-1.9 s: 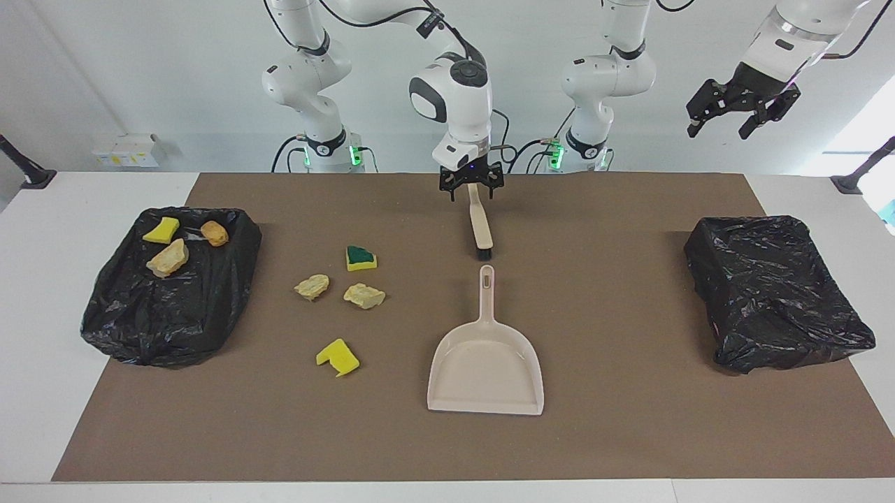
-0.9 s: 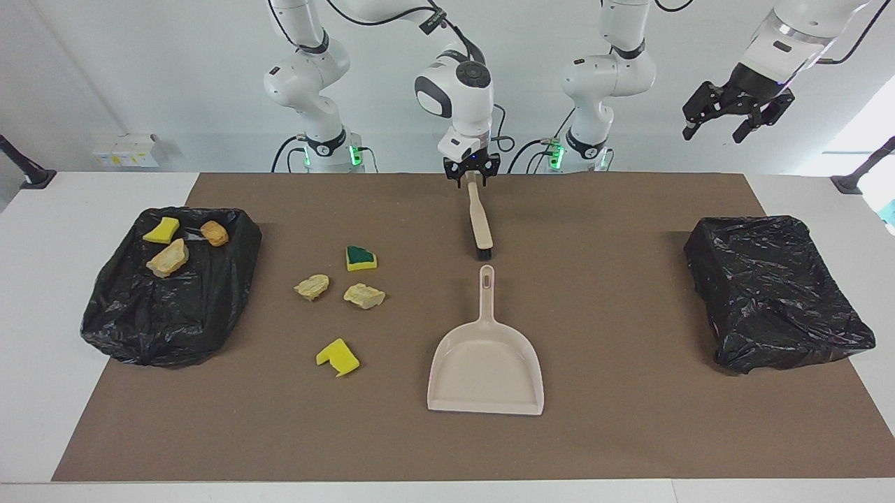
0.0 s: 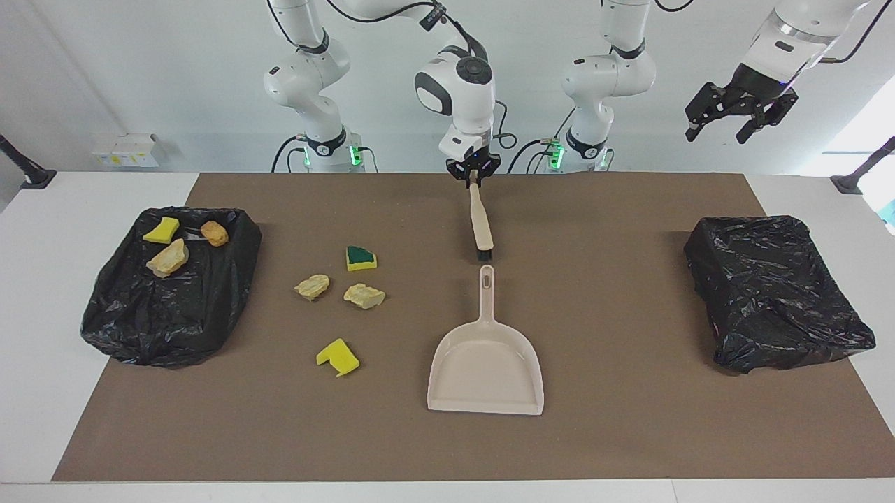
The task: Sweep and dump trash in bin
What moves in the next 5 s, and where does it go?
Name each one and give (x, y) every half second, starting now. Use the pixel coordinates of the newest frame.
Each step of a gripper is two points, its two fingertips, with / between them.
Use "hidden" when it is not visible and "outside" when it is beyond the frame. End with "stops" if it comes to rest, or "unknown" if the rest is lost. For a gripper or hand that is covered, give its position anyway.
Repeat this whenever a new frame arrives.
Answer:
beige hand brush: (480, 224) (425, 226) (348, 249) (289, 272) (286, 278) (343, 271) (336, 276) (316, 314) (309, 346) (316, 331) (311, 310)
beige dustpan: (485, 361) (485, 361) (485, 361) (485, 361) (485, 361) (485, 361) (484, 361) (499, 340) (521, 308) (527, 285) (518, 279)
notched yellow sponge piece: (337, 356) (337, 356) (337, 356) (337, 356) (337, 356) (337, 356) (337, 356) (337, 356) (341, 356) (343, 335) (340, 304)
bread piece: (312, 286) (312, 286) (312, 286) (312, 286) (312, 286) (365, 272) (374, 270) stops
robot's left gripper: (691, 145)/(739, 146) (622, 210)/(670, 214) (538, 252)/(582, 256) (497, 282)/(537, 283) (469, 287)/(508, 290) (468, 293)/(505, 296) (481, 296)/(494, 297) (518, 277)/(531, 282) (579, 243)/(589, 253) (593, 239)/(599, 250) (572, 245)/(578, 255)
robot's right gripper: (458, 182)/(468, 182) (412, 183)/(422, 184) (349, 207)/(359, 210) (282, 230)/(293, 231) (298, 233)/(308, 233) (338, 229)/(348, 227) (323, 232)/(333, 230) (285, 274)/(296, 271) (282, 306)/(293, 303) (286, 302)/(294, 295) (262, 286)/(267, 277)

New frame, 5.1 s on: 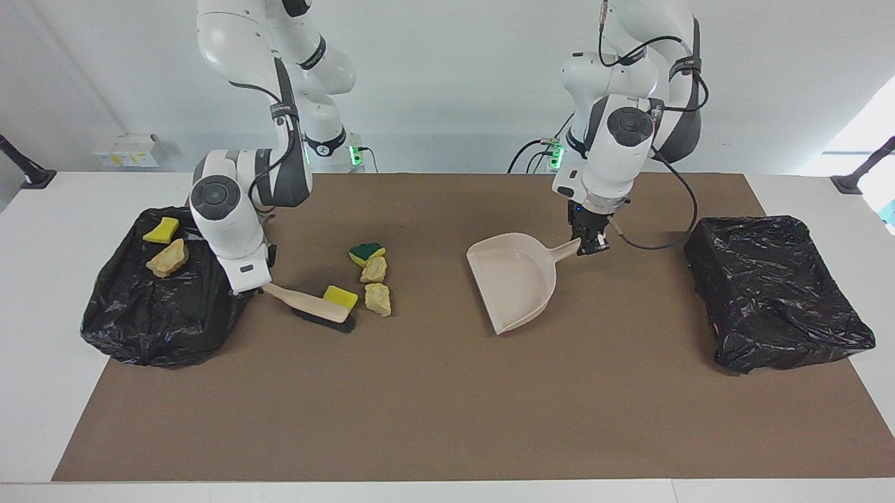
beige hand brush: (310, 306) (326, 282) (302, 286) (310, 280) (333, 282) (398, 282) (451, 280) (452, 274) (406, 257) (381, 250) (343, 244)
beige dustpan: (516, 278) (506, 279) (502, 281) (501, 281) (498, 279) (498, 279) (498, 279) (493, 276) (472, 263) stops
notched yellow sponge piece: (340, 299) (354, 277) (338, 296) (337, 297) (345, 293) (409, 288) (467, 287) (478, 281) (463, 270) stops
bread piece: (373, 270) (383, 267) (375, 267) (375, 267) (377, 266) (394, 261) stops
bread piece: (378, 298) (378, 298) (378, 298) (378, 298) (383, 298) (425, 299) (482, 299) (490, 298) (478, 285) stops
robot's left gripper: (570, 246)/(576, 256) (559, 245)/(565, 255) (559, 245)/(565, 255) (559, 245)/(565, 255) (554, 245)/(560, 255) (554, 245)/(560, 255) (554, 245)/(560, 255) (554, 245)/(560, 255) (528, 235)/(532, 245) stops
robot's right gripper: (267, 281)/(273, 272) (281, 259)/(288, 251) (274, 249)/(284, 244) (302, 234)/(312, 233) (332, 238)/(342, 238) (388, 240)/(398, 239) (443, 242)/(453, 240) (455, 224)/(465, 221) (406, 208)/(416, 208) (363, 206)/(372, 208) (346, 204)/(355, 206)

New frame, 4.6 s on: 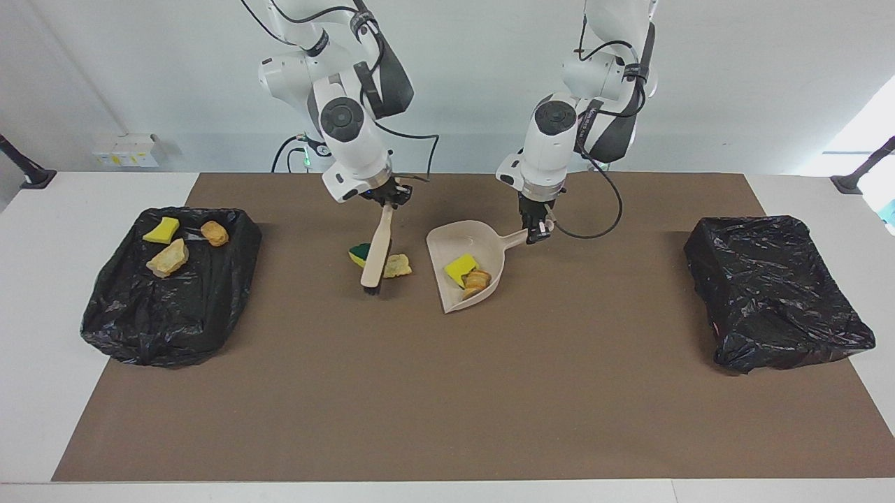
beige hand brush: (378, 249) (336, 243) (333, 236) (353, 237) (398, 258) (427, 264) (449, 252) (420, 254) (399, 257) (416, 251) (440, 241)
beige dustpan: (468, 261) (468, 261) (468, 261) (468, 261) (468, 261) (469, 262) (471, 268) (480, 279) (513, 288) (581, 279) (663, 267)
green and yellow sponge piece: (366, 254) (364, 246) (362, 242) (376, 246) (423, 269) (446, 274) (462, 261) (452, 277) (480, 292) (545, 291) (625, 285)
notched yellow sponge piece: (460, 268) (460, 268) (460, 268) (460, 268) (461, 268) (466, 264) (470, 249) (464, 262) (488, 273) (550, 269) (627, 261)
bread piece: (394, 265) (394, 265) (394, 265) (394, 265) (417, 285) (451, 292) (458, 295) (478, 311) (523, 322) (601, 315) (691, 304)
bread piece: (475, 282) (475, 282) (475, 282) (475, 282) (475, 282) (477, 281) (488, 274) (496, 282) (531, 288) (595, 278) (671, 264)
robot's left gripper: (526, 234)/(530, 244) (526, 234)/(530, 243) (526, 234)/(530, 243) (526, 234)/(530, 243) (526, 234)/(530, 243) (526, 234)/(530, 243) (525, 234)/(531, 243) (520, 233)/(529, 240) (541, 235)/(552, 241) (594, 214)/(607, 219) (678, 193)/(693, 196)
robot's right gripper: (358, 207)/(367, 209) (345, 202)/(354, 204) (345, 196)/(353, 198) (379, 200)/(387, 203) (415, 220)/(425, 221) (445, 216)/(455, 213) (432, 208)/(442, 204) (400, 207)/(410, 204) (372, 218)/(382, 214) (390, 214)/(400, 212) (432, 202)/(441, 201)

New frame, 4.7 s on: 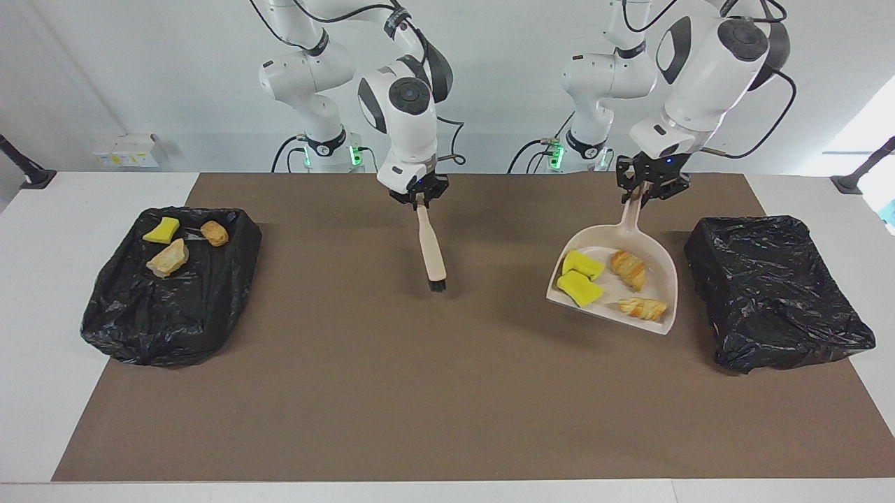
beige hand brush: (431, 246) (447, 236) (463, 233) stops
beige dustpan: (617, 271) (703, 263) (784, 240) (833, 228) (835, 235) (838, 237) (846, 243) (861, 243) (836, 244) (814, 242) (712, 258)
green and yellow sponge piece: (579, 288) (665, 282) (745, 254) (791, 243) (789, 249) (776, 253) (745, 265) stops
notched yellow sponge piece: (583, 264) (664, 259) (744, 232) (790, 222) (795, 227) (790, 231) (779, 248) (793, 267) (794, 291) stops
bread piece: (642, 309) (734, 299) (818, 273) (865, 259) (817, 330) stops
bread piece: (628, 270) (709, 260) (788, 238) (839, 225) (840, 242) (813, 263) (769, 288) stops
robot's left gripper: (627, 201)/(641, 205) (736, 182)/(751, 186) (810, 158)/(826, 161) (862, 158)/(880, 161) (867, 164)/(885, 168) (876, 164)/outside (893, 168)/outside outside (881, 160)/outside (808, 162)/(829, 166) (696, 184)/(713, 187)
robot's right gripper: (415, 208)/(425, 207) (443, 198)/(453, 197) (450, 201)/(470, 200) (433, 194)/(470, 192) (384, 203)/(425, 197) (307, 216)/(353, 206) (265, 216)/(314, 209) (215, 206)/(263, 205) (218, 181)/(266, 181) stops

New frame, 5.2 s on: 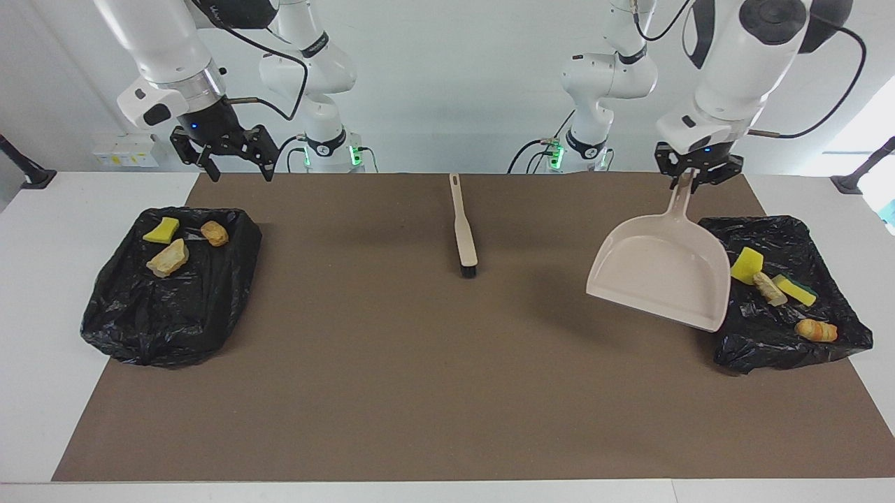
beige dustpan: (663, 264) (583, 286) (499, 343) (466, 340) stops
robot's left gripper: (637, 195)/(653, 198) (559, 234)/(574, 237) (497, 272)/(511, 274) (470, 271)/(483, 274) (469, 276)/(482, 278) (460, 280)/(472, 281) (451, 280)/(472, 280) (456, 273)/(495, 272) (505, 255)/(546, 255) (563, 229)/(606, 232) (621, 211)/(666, 218)

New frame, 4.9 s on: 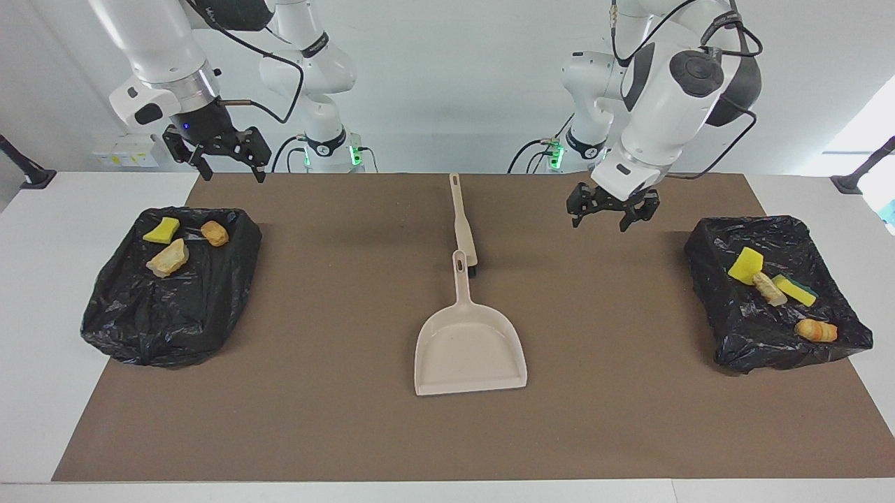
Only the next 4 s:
robot's left gripper: (616, 213)/(660, 219) (652, 202)/(697, 210) (684, 191)/(729, 197) (714, 178)/(760, 186) (713, 156)/(764, 162) (692, 142)/(745, 146) stops

